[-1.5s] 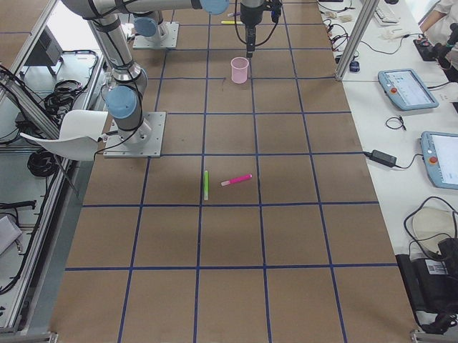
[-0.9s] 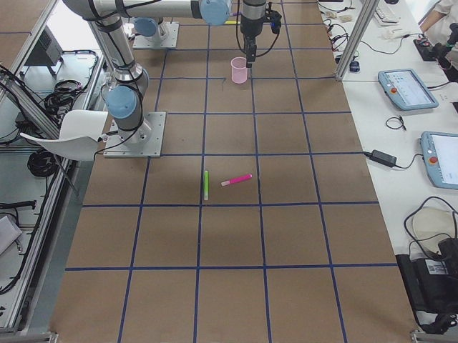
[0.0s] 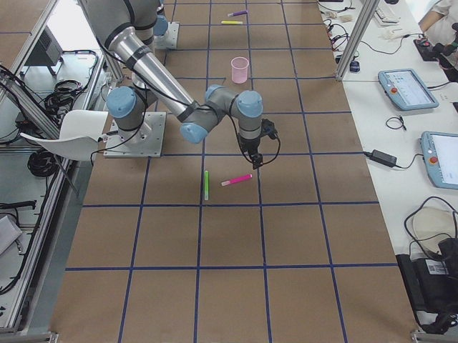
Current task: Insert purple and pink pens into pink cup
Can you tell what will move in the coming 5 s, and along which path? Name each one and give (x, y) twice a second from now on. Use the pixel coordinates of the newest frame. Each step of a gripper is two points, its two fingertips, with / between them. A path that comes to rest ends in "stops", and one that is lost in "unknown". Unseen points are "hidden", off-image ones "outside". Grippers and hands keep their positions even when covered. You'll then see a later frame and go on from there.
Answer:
pink pen: (237, 180) (237, 180) (237, 180) (240, 168) (246, 148) (253, 127) (255, 78) (250, 61) (244, 52) (243, 57) (243, 63)
right gripper (near arm): (255, 169)/(258, 165) (253, 174)/(254, 170) (251, 179)/(251, 174) (254, 168)/(252, 164) (260, 146)/(258, 142) (266, 124)/(264, 120) (265, 74)/(262, 71) (259, 55)/(257, 52) (252, 45)/(250, 42) (251, 49)/(250, 46) (251, 55)/(250, 52)

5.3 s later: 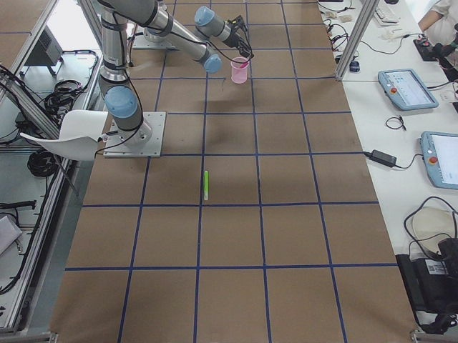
right gripper (near arm): (251, 58)/(250, 55) (256, 62)/(256, 58) (257, 67)/(256, 63) (255, 70)/(255, 66) (251, 69)/(251, 65) (246, 68)/(248, 64) (244, 68)/(247, 64) (243, 68)/(247, 64) (244, 68)/(246, 64) stops

